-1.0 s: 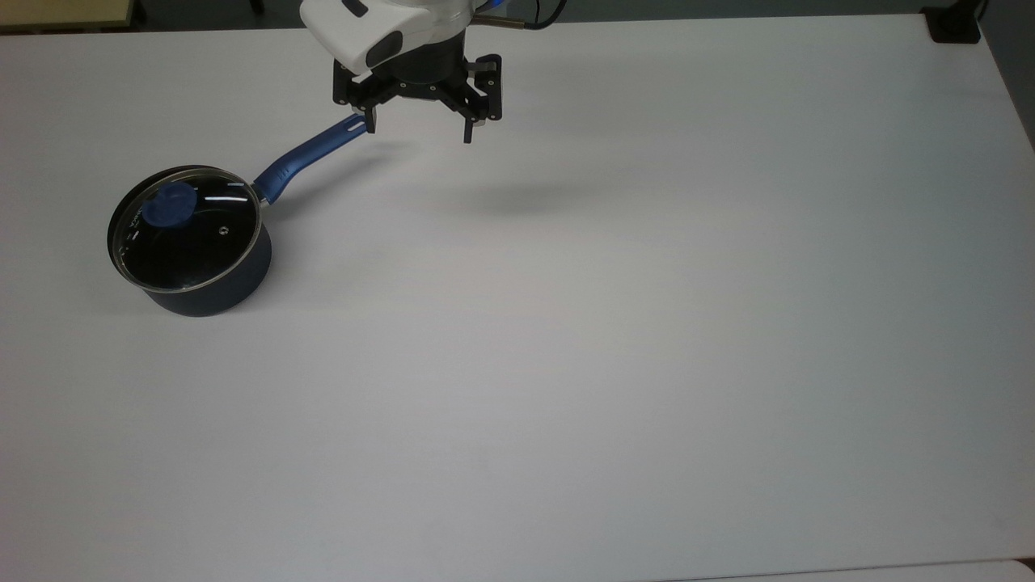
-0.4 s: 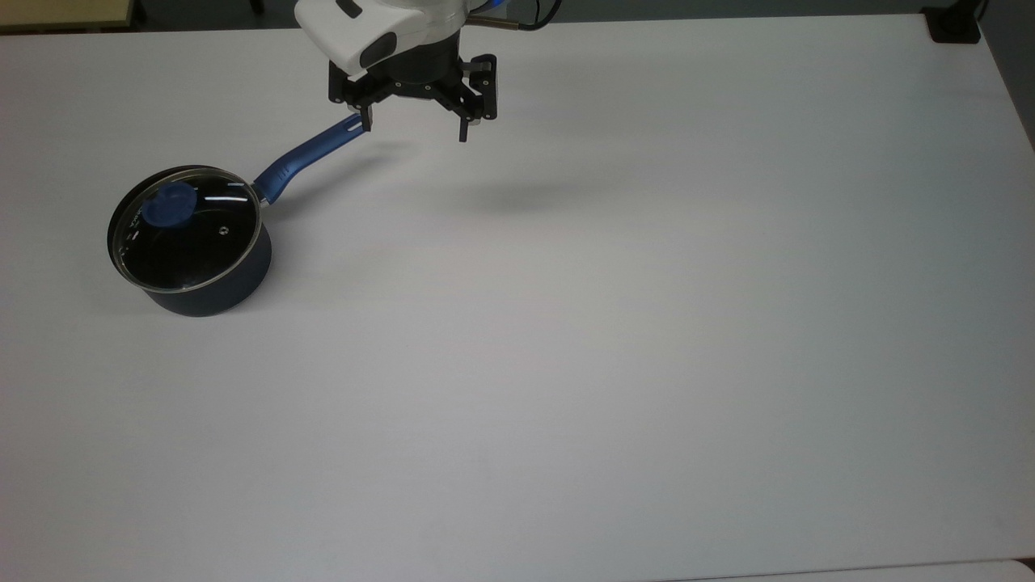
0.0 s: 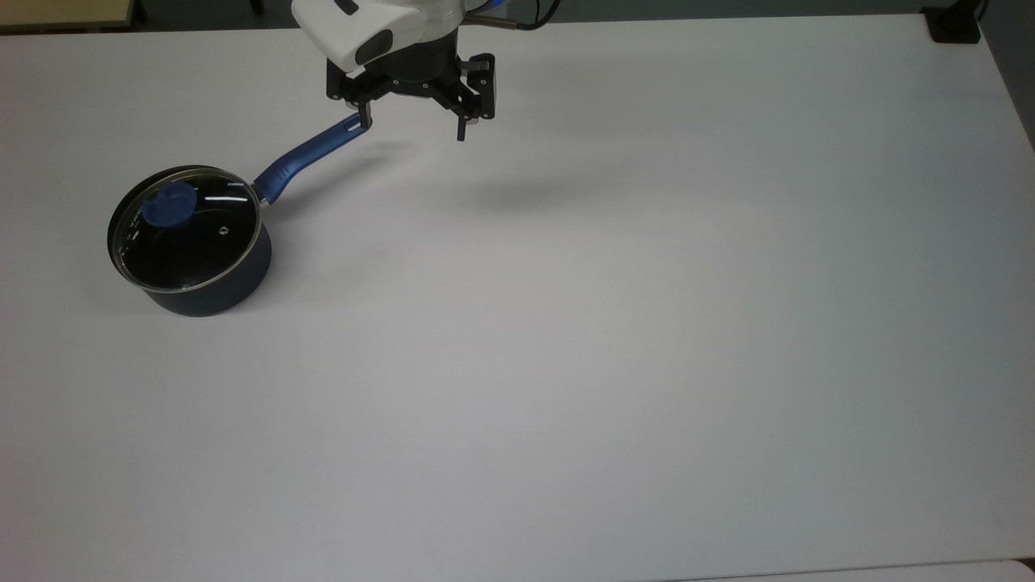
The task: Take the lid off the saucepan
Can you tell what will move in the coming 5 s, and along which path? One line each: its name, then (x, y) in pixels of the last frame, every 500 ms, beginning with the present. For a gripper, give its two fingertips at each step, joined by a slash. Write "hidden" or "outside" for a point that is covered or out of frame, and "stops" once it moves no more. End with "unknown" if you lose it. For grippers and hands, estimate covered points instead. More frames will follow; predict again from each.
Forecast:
glass lid with blue knob: (183, 225) (183, 225) (183, 225) (183, 225) (183, 225) (183, 225) (183, 226) (187, 220) (319, 222) (430, 224) (484, 219)
gripper: (370, 122)/(458, 132) (345, 117)/(432, 133) (241, 109)/(324, 134) (126, 134)/(190, 172) (133, 174)/(190, 208) (152, 199)/(208, 232) (167, 220)/(200, 240) (162, 211)/(196, 231) (277, 211)/(320, 223) (427, 222)/(471, 231) (472, 214)/(513, 220)

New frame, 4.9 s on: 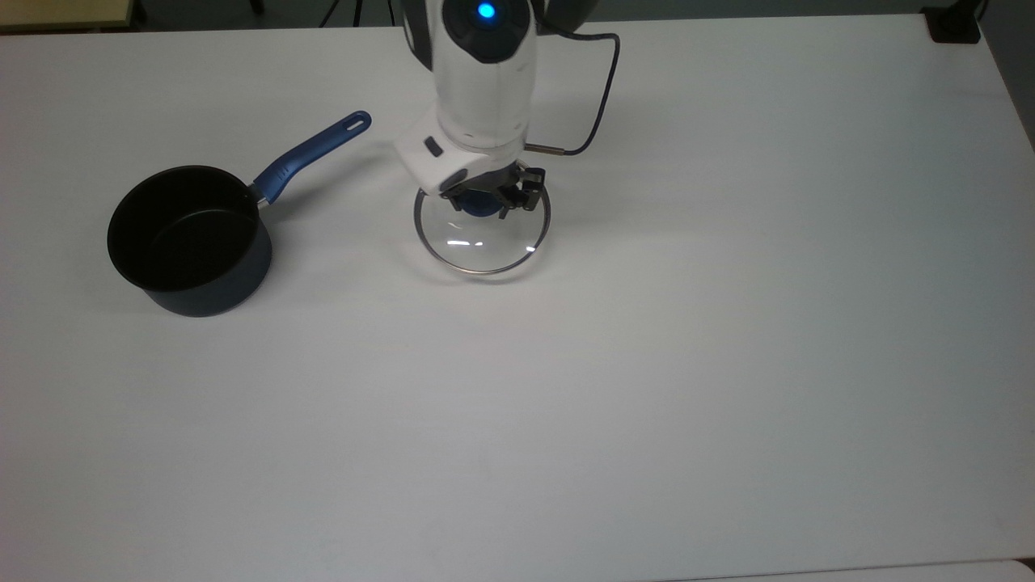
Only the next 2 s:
gripper: (466, 213)/(508, 219) (478, 222)/(519, 226) (465, 217)/(529, 224) (425, 168)/(502, 180) (386, 73)/(472, 79)

